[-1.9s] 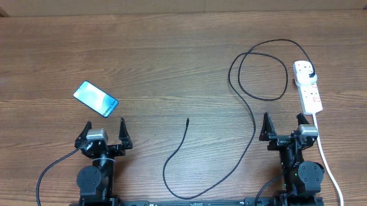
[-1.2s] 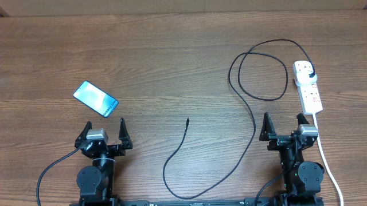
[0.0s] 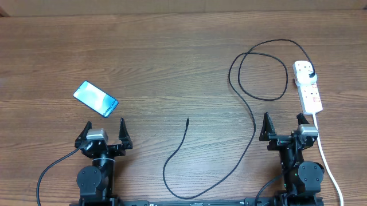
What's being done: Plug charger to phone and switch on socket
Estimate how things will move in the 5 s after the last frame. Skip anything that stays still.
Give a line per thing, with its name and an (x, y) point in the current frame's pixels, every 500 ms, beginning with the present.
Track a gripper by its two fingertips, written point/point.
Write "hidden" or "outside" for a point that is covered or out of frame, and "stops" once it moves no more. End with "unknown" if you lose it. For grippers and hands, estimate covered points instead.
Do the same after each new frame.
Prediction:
robot's left gripper: (91, 123)/(122, 120) (91, 123)/(122, 120) (91, 123)/(122, 120) (91, 123)/(122, 120) (85, 125)/(118, 122) (76, 122)/(112, 119) (64, 106)/(104, 101) (77, 93)/(113, 90) (88, 106)/(121, 98) (83, 110)/(113, 93) (79, 95)/(107, 75)

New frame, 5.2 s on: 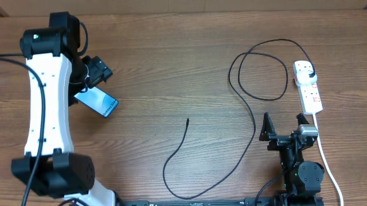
robot's left gripper: (79, 101)/(105, 81) (82, 101)/(108, 82) (82, 93)/(107, 74) (89, 96)/(112, 79) (88, 97)/(111, 81) (87, 100)/(109, 84) (85, 101)/(107, 86) (87, 102)/(109, 87) (83, 103)/(106, 87) (85, 103)/(107, 86) (86, 104)/(106, 85)

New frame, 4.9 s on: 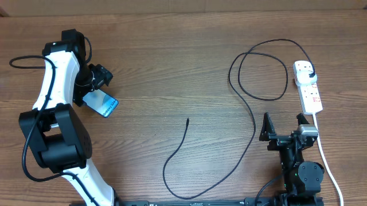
robot's left gripper: (86, 103)/(106, 85) (87, 104)/(106, 86) (87, 109)/(106, 91) (88, 107)/(106, 88) (88, 105)/(106, 86) (88, 106)/(106, 87) (88, 106)/(105, 87) (89, 108)/(105, 88) (90, 111)/(106, 92) stops

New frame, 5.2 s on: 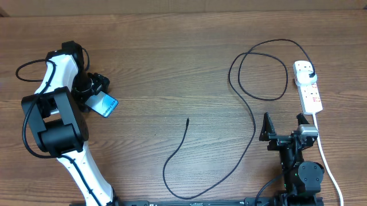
robot's left gripper: (89, 111)/(105, 92) (89, 110)/(105, 91) (89, 107)/(105, 88) (89, 106)/(104, 86) (91, 106)/(109, 88) (94, 108)/(111, 90) (94, 107)/(109, 87) stops

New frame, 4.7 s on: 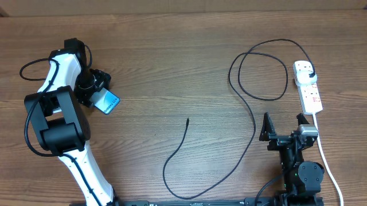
blue-screen smartphone: (98, 96) (98, 96) (98, 95) (99, 95) (99, 95) (99, 95) (99, 95) (99, 96) (102, 96) (106, 96) (122, 102)
robot's left gripper: (94, 105)/(107, 87) (94, 105)/(107, 88) (95, 104)/(106, 88) (95, 104)/(106, 88) (95, 103)/(106, 88) (95, 103)/(106, 88) (95, 104)/(106, 89) (95, 104)/(106, 89) (91, 101)/(102, 85) (101, 105)/(111, 87) (123, 113)/(133, 93)

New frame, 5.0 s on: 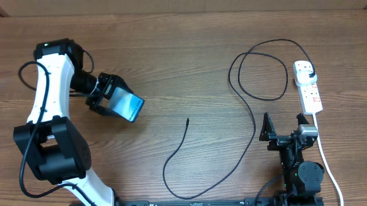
blue-screen smartphone: (122, 102) (153, 99) (164, 92) (167, 86) stops
robot's left gripper: (123, 113)/(133, 93) (154, 108)/(164, 87) (164, 97)/(170, 74) (167, 93)/(170, 69) (168, 91)/(170, 67) (168, 91)/(170, 66) (168, 91)/(170, 66) (168, 91)/(170, 66) (168, 91)/(170, 66) (168, 90)/(170, 65) (166, 93)/(170, 69)

